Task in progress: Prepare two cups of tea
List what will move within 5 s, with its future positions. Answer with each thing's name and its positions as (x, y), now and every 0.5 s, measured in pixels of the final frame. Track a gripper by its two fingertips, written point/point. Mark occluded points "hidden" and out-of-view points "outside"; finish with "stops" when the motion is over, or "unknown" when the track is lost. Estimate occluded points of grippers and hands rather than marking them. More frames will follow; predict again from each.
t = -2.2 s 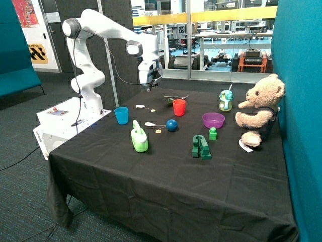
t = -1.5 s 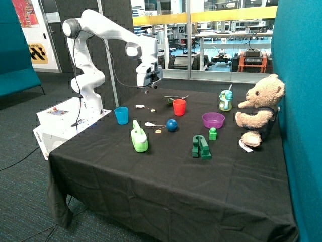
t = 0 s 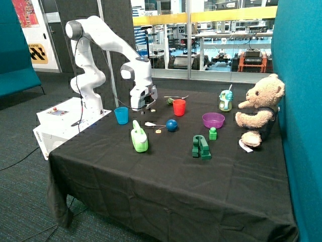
white robot gripper: (142, 114)/(145, 112) (143, 120)/(147, 117) (143, 123)/(146, 121) (142, 124)/(146, 122) (143, 125)/(147, 123) (144, 127)/(148, 124) (145, 127)/(149, 124) (146, 128)/(150, 125) (147, 127)/(149, 125) (148, 126)/(149, 124) (148, 121)/(150, 119)

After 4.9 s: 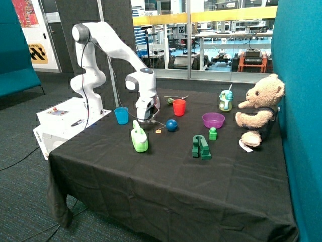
white tea bag with tag: (151, 120) (150, 112) (142, 105) (133, 103) (124, 102) (120, 104) (119, 105) (120, 105) hidden hidden hidden
white robot gripper: (148, 123)/(150, 121) (147, 114)/(148, 112) (139, 107)/(141, 105) (130, 105)/(131, 103) (121, 104)/(123, 102) (117, 106)/(118, 104) stops

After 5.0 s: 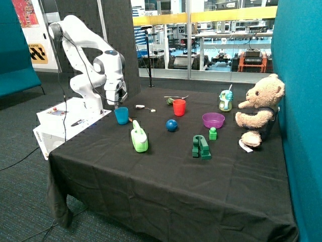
white robot gripper: (116, 108)/(120, 106) (122, 105)/(124, 103) (130, 100)/(132, 98) (135, 99)/(137, 97) (138, 101)/(139, 99) (138, 103)/(139, 101) (138, 105)/(139, 103) (139, 108)/(140, 105) stops

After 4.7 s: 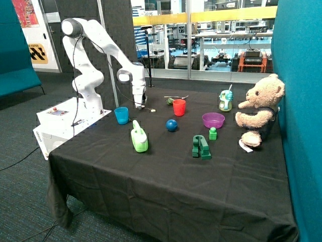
white tea bag with tag: (140, 106) (140, 106) (140, 106) (142, 103) (147, 98) (156, 91) (164, 89) (168, 90) (172, 90) (175, 92) (177, 95)
white robot gripper: (140, 109)/(140, 106) (140, 109)/(141, 106) (140, 108)/(141, 106) (142, 105)/(143, 103) (148, 100)/(148, 98) (158, 93)/(159, 91) (166, 91)/(166, 89) (170, 92)/(170, 90) (175, 92)/(175, 90) (178, 95)/(178, 93) (179, 97)/(179, 95)

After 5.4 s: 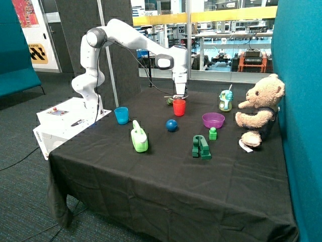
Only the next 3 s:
white robot gripper: (180, 99)/(180, 97) (182, 100)/(182, 98) (181, 100)/(181, 98) (180, 100)/(180, 97) (179, 100)/(179, 97) (179, 99)/(179, 96) (174, 96)/(175, 94)

